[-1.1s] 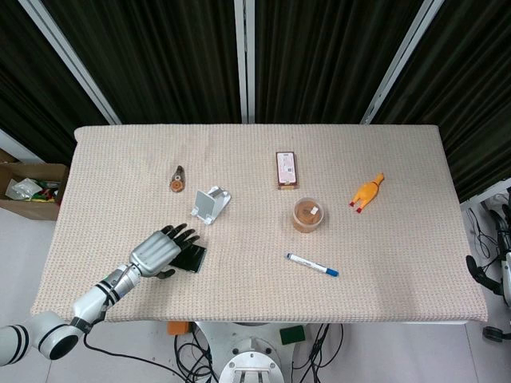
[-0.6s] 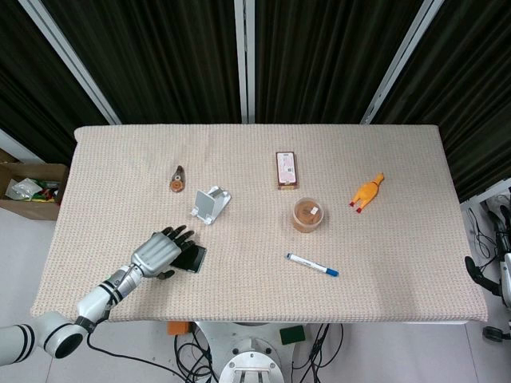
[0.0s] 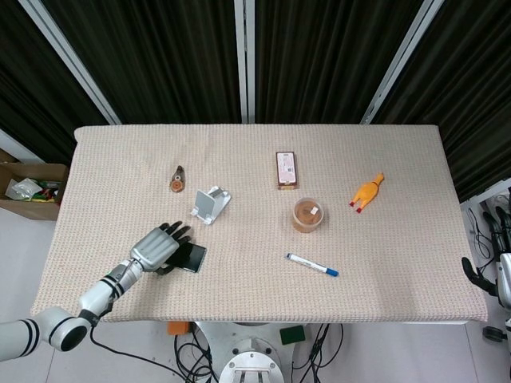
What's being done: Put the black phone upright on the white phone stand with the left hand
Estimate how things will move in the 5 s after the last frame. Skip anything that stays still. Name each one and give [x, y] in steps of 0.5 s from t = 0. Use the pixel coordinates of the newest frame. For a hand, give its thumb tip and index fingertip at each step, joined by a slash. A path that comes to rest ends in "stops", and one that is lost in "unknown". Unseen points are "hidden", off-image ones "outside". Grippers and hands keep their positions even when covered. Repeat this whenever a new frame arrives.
black phone: [177, 253] [176, 252] [174, 248] [179, 241] [150, 208] [167, 198] [183, 199] [196, 200] [197, 200] stops
left robot hand: [173, 266]/[191, 238] [169, 263]/[189, 238] [172, 261]/[188, 234] [176, 255]/[182, 224] [155, 223]/[149, 201] [176, 213]/[163, 191] [192, 212]/[180, 188] [204, 212]/[192, 188] [206, 212]/[194, 187] [209, 213]/[197, 188] [209, 208]/[196, 184]

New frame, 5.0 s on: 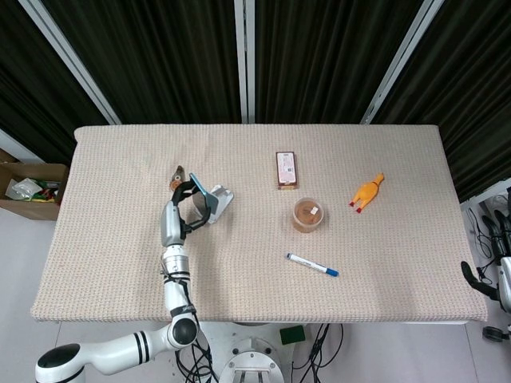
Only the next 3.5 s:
black phone: [200, 197] [204, 197] [201, 194] [204, 196] [205, 199] [216, 199] stops
white phone stand: [214, 203] [217, 202] [217, 202] [220, 203] [220, 203] [225, 207] stops
left robot hand: [209, 208]/[196, 184] [214, 208]/[200, 185] [212, 204]/[197, 182] [213, 207]/[200, 185] [215, 209]/[202, 187] [221, 213]/[200, 180] [216, 214]/[192, 174] [145, 227]/[124, 183]

